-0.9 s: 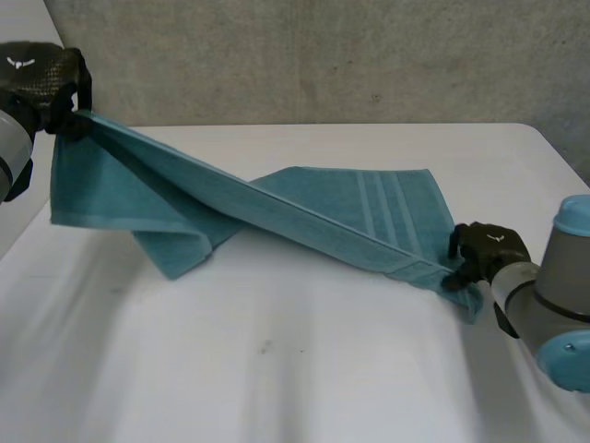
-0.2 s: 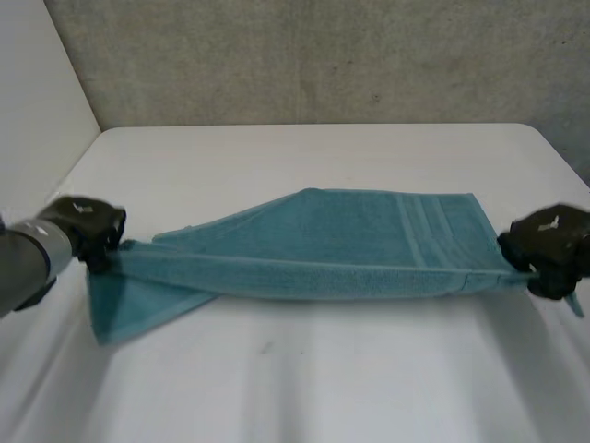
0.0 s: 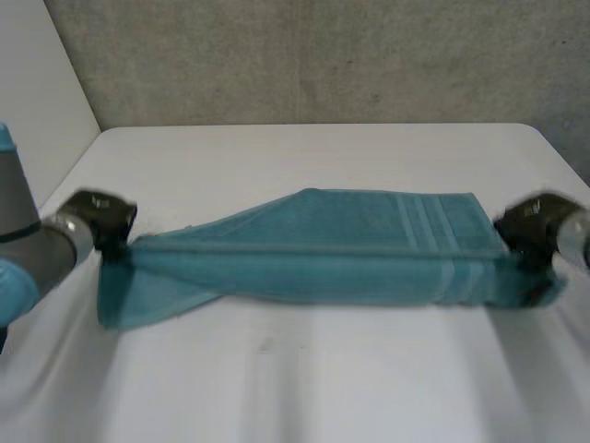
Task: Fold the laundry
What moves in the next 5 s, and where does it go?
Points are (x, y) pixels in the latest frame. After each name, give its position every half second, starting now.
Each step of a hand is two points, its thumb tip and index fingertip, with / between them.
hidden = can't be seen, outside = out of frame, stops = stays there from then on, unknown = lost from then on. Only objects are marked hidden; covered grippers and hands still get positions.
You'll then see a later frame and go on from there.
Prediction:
teal towel: (319, 255) (305, 192) (303, 226) (314, 271) (321, 258) stops
left robot hand: (117, 258)/(125, 243) (111, 214)/(116, 197) (111, 251)/(119, 230) (93, 313)/(107, 288) (139, 213)/(153, 182) (161, 218)/(188, 159) (126, 237)/(152, 172) (106, 217)/(124, 154) (102, 202)/(110, 131) (146, 247)/(153, 169) (153, 262)/(159, 183)
right robot hand: (527, 268)/(510, 248) (509, 223)/(500, 200) (509, 265)/(499, 234) (559, 334)/(542, 297) (528, 259)/(509, 216) (505, 224)/(493, 175) (493, 277)/(477, 208) (494, 299)/(477, 222) (500, 303)/(484, 227) (510, 313)/(493, 243) (521, 298)/(500, 243)

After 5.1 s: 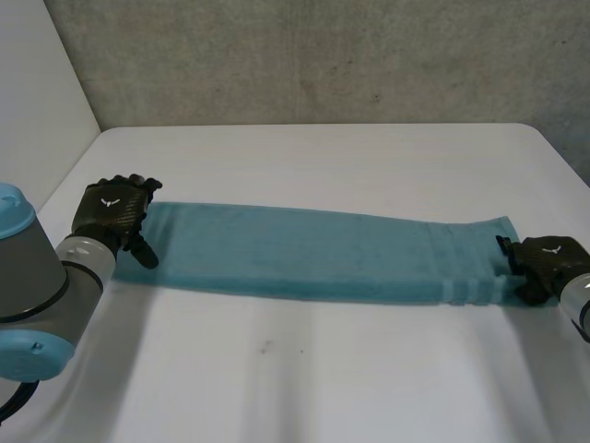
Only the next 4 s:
teal towel: (320, 256) (396, 269) (357, 267) (317, 266) (330, 268) (348, 270) (334, 271) (320, 273) (312, 274)
left robot hand: (152, 264)/(159, 185) (147, 259)/(153, 178) (171, 258)/(182, 175) (195, 257)/(212, 172) (207, 254)/(222, 170) (218, 256)/(230, 172) (239, 276)/(244, 195) (259, 297)/(259, 217) (272, 309)/(267, 231)
right robot hand: (523, 294)/(501, 243) outside outside (362, 263)/(341, 185) (421, 257)/(401, 194) (471, 253)/(453, 205) (426, 270)/(412, 215) (382, 286)/(370, 226) (356, 295)/(346, 232)

